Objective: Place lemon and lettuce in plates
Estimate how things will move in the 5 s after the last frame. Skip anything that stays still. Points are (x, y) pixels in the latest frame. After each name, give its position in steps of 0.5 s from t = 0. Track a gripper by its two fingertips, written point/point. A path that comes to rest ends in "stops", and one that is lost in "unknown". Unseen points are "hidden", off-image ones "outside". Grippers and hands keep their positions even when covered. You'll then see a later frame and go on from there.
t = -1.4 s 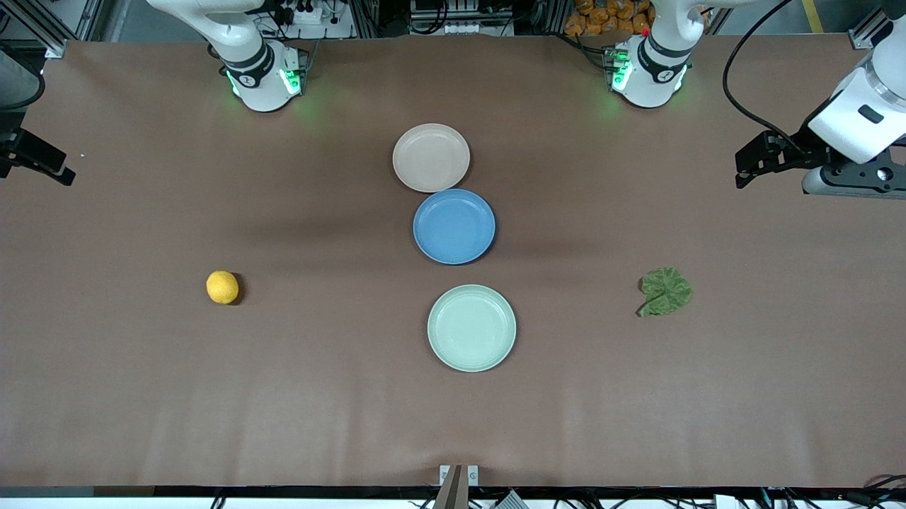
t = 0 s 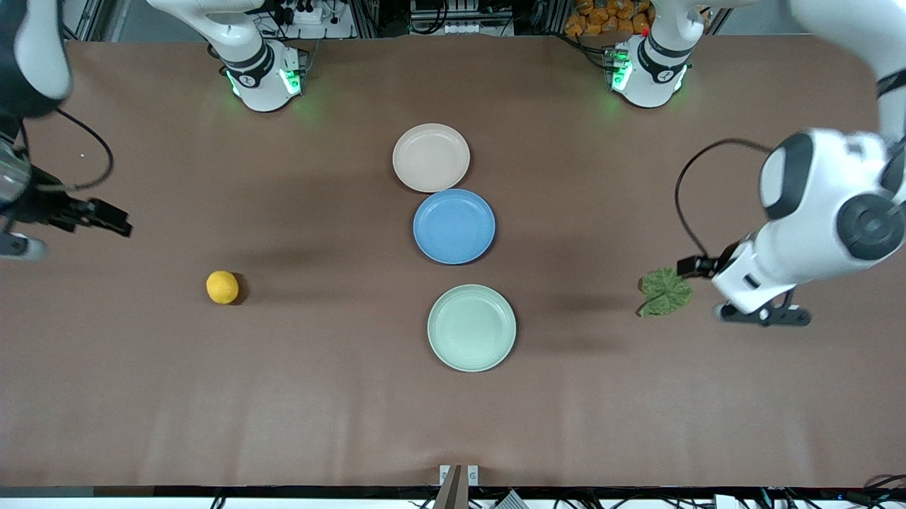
yellow lemon: (222, 287) (222, 287) (222, 287) (222, 287) (222, 287) (218, 283) (246, 262) hidden hidden (415, 168) (418, 168)
green lettuce leaf: (665, 291) (665, 291) (665, 291) (665, 291) (665, 291) (665, 291) (661, 298) (636, 306) (577, 303) (527, 302) (501, 317)
robot's left gripper: (685, 274)/(734, 277) (659, 305)/(702, 307) (643, 302)/(683, 305) (638, 298)/(676, 303) (637, 295)/(674, 302) (648, 299)/(664, 302) (656, 304)/(657, 305) (633, 314)/(634, 314) (576, 311)/(578, 311) (523, 306)/(524, 306) (500, 322)/(503, 320)
robot's right gripper: (76, 227)/(127, 231) (140, 276)/(185, 278) (184, 291)/(224, 291) (205, 292)/(242, 291) (209, 293)/(237, 291) (206, 289)/(235, 286) (222, 266)/(253, 259) (288, 248)/(317, 235) (352, 217)/(377, 200) (399, 183)/(418, 164) (413, 171)/(430, 152)

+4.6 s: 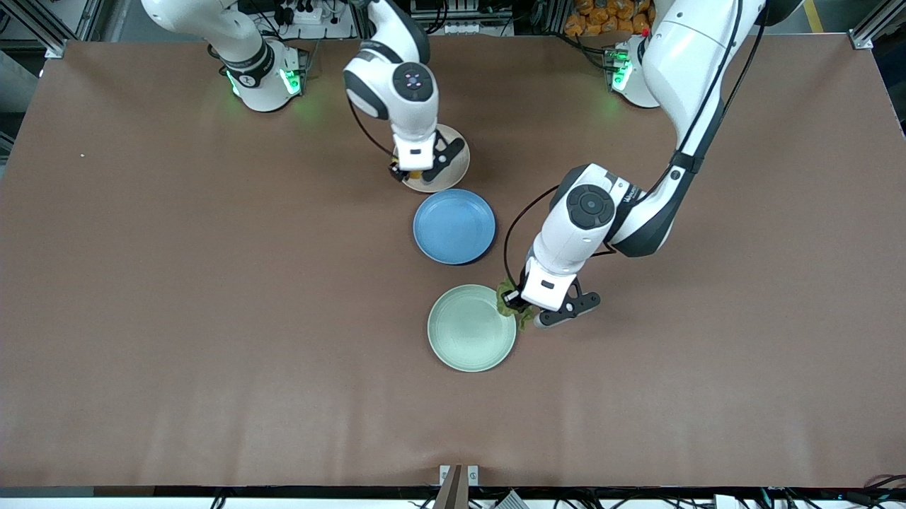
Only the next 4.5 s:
green lettuce leaf: (517, 303) (495, 321) (486, 351) stops
robot's left gripper: (517, 310)/(519, 310) (495, 324)/(500, 321) (495, 340)/(523, 323) (562, 351)/(598, 335) (606, 329)/(649, 320) (634, 295)/(680, 293) (690, 254)/(739, 250) (722, 213)/(777, 212) (752, 183)/(811, 182) (759, 172)/(820, 171)
robot's right gripper: (406, 176)/(425, 157) (413, 173)/(432, 152) (407, 186)/(432, 162) (357, 205)/(391, 185) (283, 244)/(325, 231) (189, 264)/(233, 262) (115, 275)/(162, 279) (50, 244)/(106, 250) (17, 212)/(74, 218) (1, 206)/(58, 212)

